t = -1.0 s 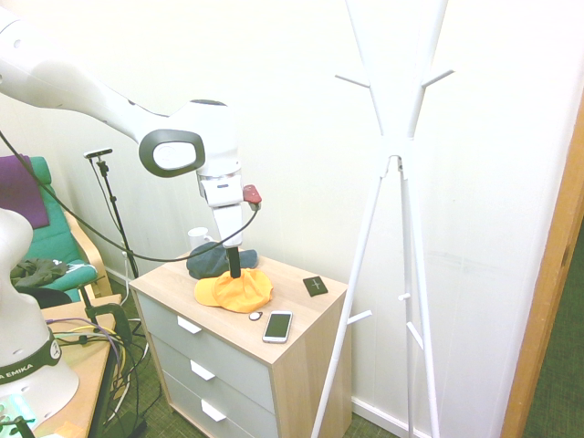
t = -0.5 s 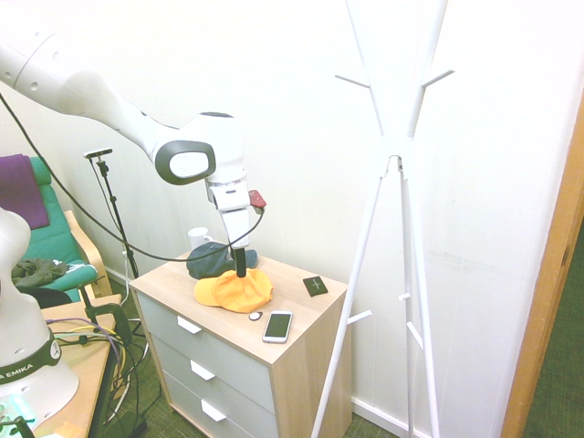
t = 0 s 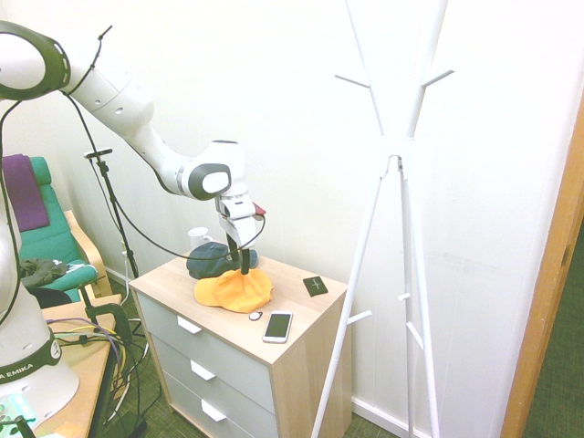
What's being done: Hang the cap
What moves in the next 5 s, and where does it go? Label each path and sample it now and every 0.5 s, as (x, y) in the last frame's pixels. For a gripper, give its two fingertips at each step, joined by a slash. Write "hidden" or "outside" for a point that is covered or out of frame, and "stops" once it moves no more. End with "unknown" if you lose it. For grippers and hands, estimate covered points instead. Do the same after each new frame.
yellow baseball cap: (235, 291) (235, 291) (235, 291) (235, 291) (236, 293) (246, 280) (268, 242) (290, 204) (300, 122) (310, 74) (328, 107)
gripper: (246, 269)/(236, 259) (255, 273)/(244, 264) (263, 273)/(252, 264) (258, 272)/(252, 267) (254, 273)/(251, 271) (256, 270)/(256, 270) (258, 223)/(258, 223) (282, 167)/(282, 167) (290, 81)/(290, 81) (289, 19)/(289, 19) (314, 76)/(314, 76)

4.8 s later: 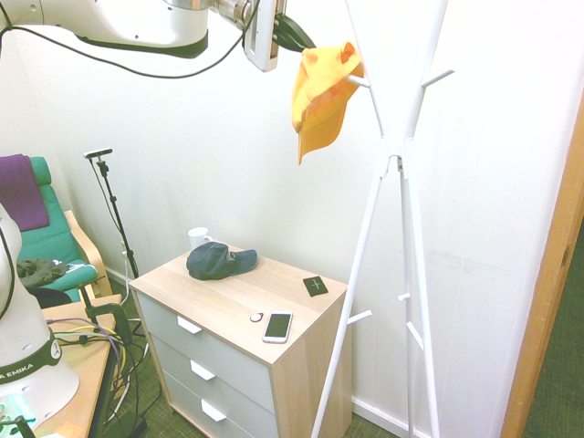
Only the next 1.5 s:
yellow baseball cap: (324, 97) (334, 123) (341, 135) (348, 146)
gripper: (309, 48)/(309, 48) (316, 84)/(316, 84) (318, 73)/(314, 89) (291, 86)/(278, 97)

